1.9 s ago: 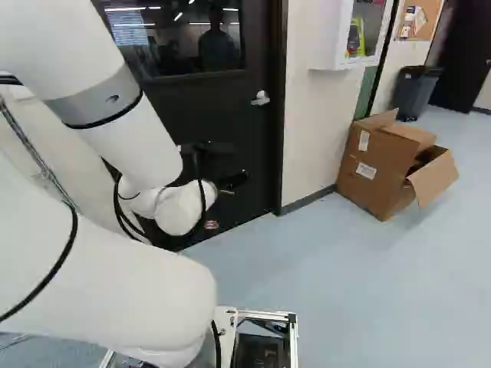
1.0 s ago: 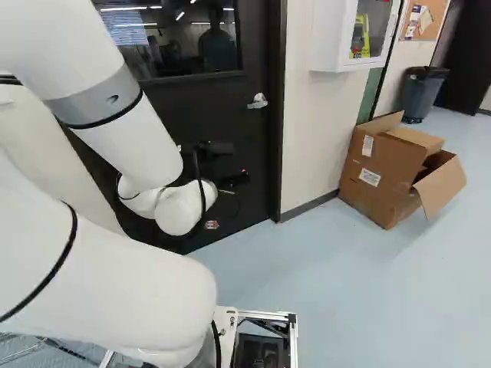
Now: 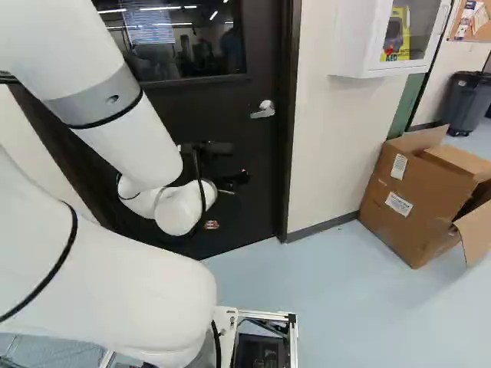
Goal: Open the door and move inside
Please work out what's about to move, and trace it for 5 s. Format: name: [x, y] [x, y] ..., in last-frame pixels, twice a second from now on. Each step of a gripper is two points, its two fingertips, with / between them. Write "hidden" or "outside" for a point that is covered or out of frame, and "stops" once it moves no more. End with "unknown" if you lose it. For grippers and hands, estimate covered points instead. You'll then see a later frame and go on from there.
dark door with window and silver lever handle: [167, 118] [150, 123] [145, 125] [141, 127] [139, 128] [140, 127] [149, 124] [156, 122] stops

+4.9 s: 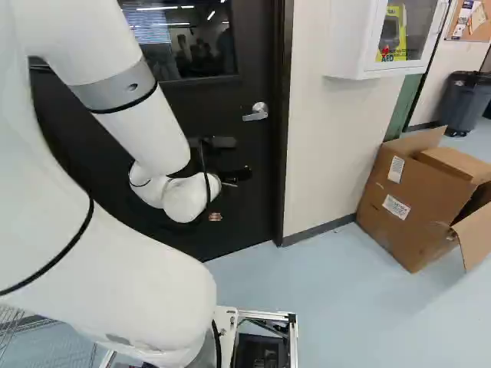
black robot gripper: [249, 171]/[242, 171] [252, 162]/[244, 162] [254, 152]/[247, 152] [255, 142]/[248, 142] [255, 131]/[248, 132] [256, 120]/[249, 122] [257, 109]/[250, 113] [258, 99]/[251, 103] [257, 93]/[252, 98] stops

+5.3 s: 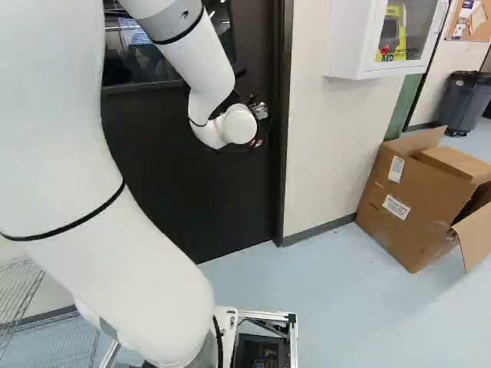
black robot gripper: [255, 98]/[250, 103] [256, 106]/[251, 110] [257, 114]/[252, 118] [257, 121]/[252, 125] [257, 125]/[252, 128] [257, 123]/[252, 127] [257, 118]/[252, 122] [257, 109]/[251, 113] [257, 104]/[251, 107] [258, 106]/[253, 110] [259, 112]/[254, 116]

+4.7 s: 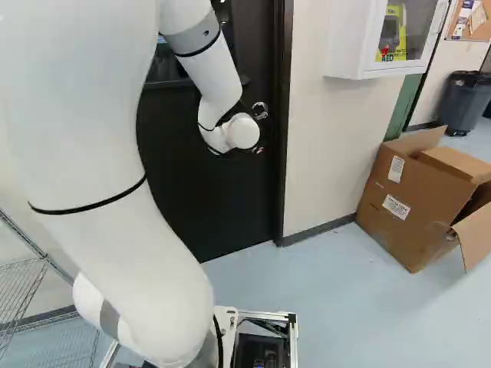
dark door with window and silver lever handle: [159, 121] [159, 121] [159, 121] [158, 121] [158, 120] [157, 120] [155, 119] [153, 118] [151, 118] [148, 117] [146, 116]
black robot gripper: [259, 108]/[253, 112] [259, 114]/[254, 118] [259, 122]/[254, 126] [260, 125]/[254, 129] [260, 127]/[255, 131] [259, 126]/[254, 130] [256, 124]/[251, 128] [253, 122]/[248, 126] [251, 121]/[246, 125] stops

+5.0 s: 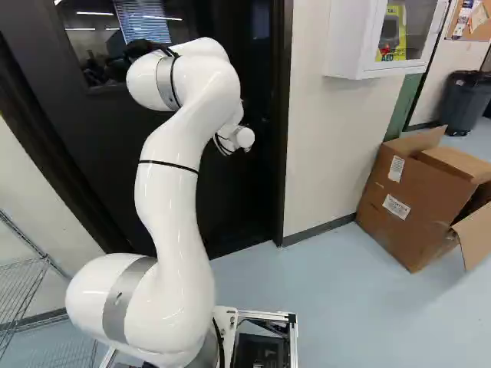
black robot gripper: [248, 121]/[244, 124] [247, 122]/[243, 125] [247, 122]/[242, 126] [246, 123]/[241, 127] [244, 125]/[239, 129] [243, 130]/[237, 134] [244, 137]/[238, 140] [249, 146]/[242, 147] [255, 155]/[247, 155] [257, 163]/[249, 163] [257, 164]/[249, 163]

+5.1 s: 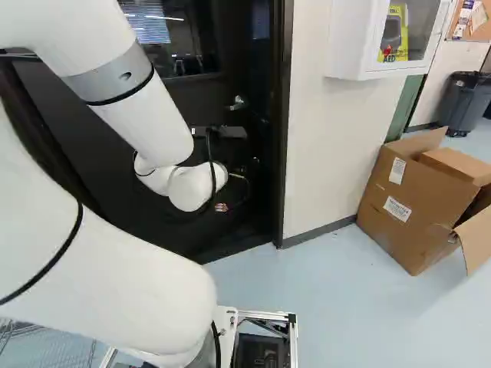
dark door with window and silver lever handle: [145, 117] [139, 120] [137, 124] [137, 126] [138, 129] [142, 132] stops

